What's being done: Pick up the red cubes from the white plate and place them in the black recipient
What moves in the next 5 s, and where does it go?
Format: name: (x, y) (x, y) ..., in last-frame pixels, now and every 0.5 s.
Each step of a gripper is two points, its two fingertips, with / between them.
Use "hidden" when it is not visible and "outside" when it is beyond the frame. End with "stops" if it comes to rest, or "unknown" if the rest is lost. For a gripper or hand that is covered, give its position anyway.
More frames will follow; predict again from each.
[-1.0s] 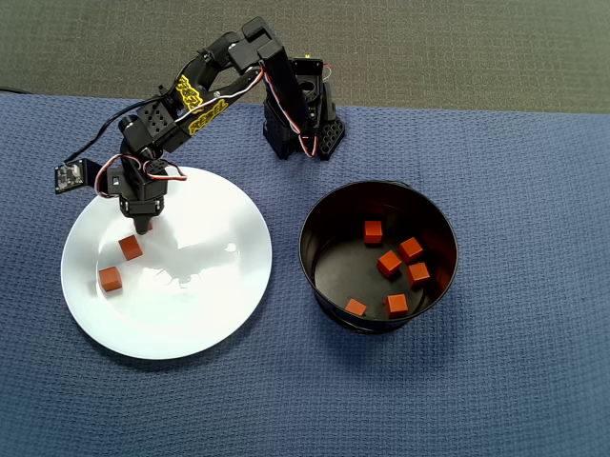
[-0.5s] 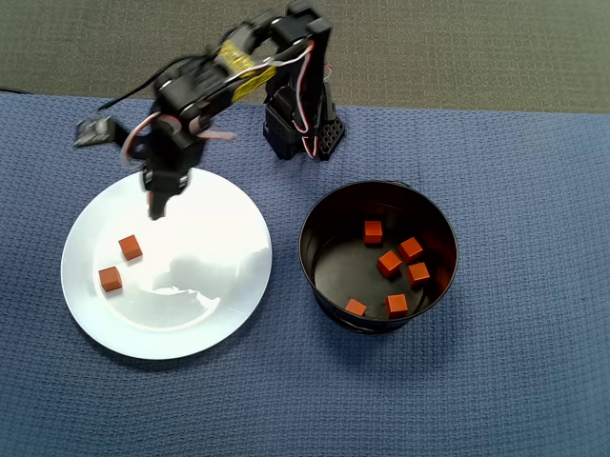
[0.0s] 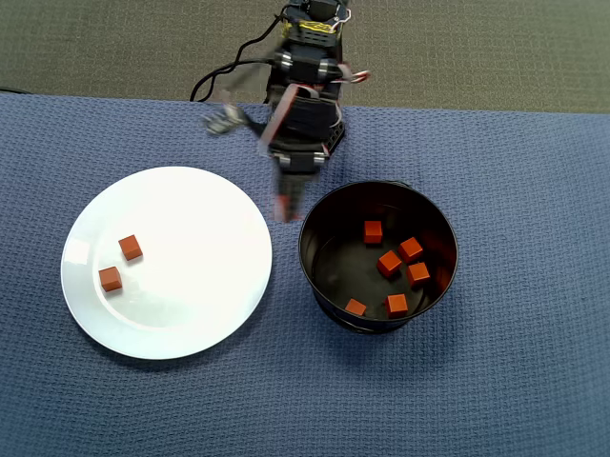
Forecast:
red cube: (285, 208) (327, 225) (369, 242) (386, 248) stops
red cube: (131, 248) (131, 248) (131, 248) (131, 248) (131, 248) (129, 245) (127, 242) (142, 213) (287, 202) (335, 283) (333, 288)
gripper: (284, 211)/(285, 214) (326, 204)/(355, 229) (169, 227)/(186, 256) (157, 234)/(166, 260) (149, 234)/(154, 259) (134, 240)/(140, 262) (129, 243)/(129, 246) (148, 216)/(148, 219) (297, 206)/(298, 209) (313, 213)/(341, 238) (149, 240)/(157, 256)

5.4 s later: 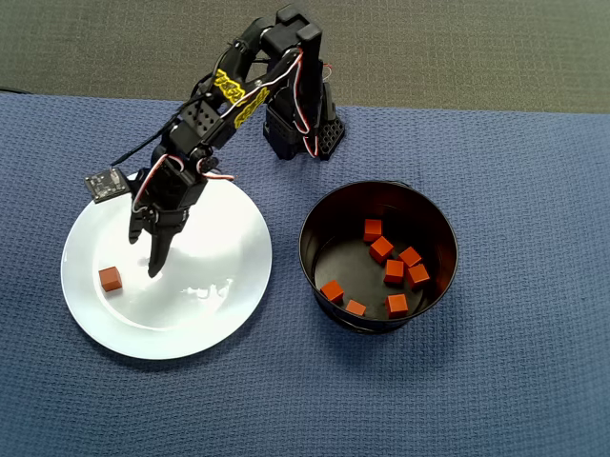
red cube: (111, 279) (111, 279) (111, 279) (111, 279) (106, 245) (181, 204) (320, 228) (346, 264) (336, 263) stops
red cube: (395, 271) (395, 271) (395, 271) (395, 271) (395, 271) (395, 271) (395, 274) (394, 286) stops
gripper: (131, 250)/(143, 272) (123, 261)/(134, 283) (111, 273)/(120, 292) (107, 277)/(113, 291) (104, 266)/(105, 269) (185, 206)/(185, 209) (337, 211)/(339, 213) (320, 205)/(334, 222) (266, 199)/(266, 205) (278, 203)/(278, 207) (293, 207)/(295, 211)

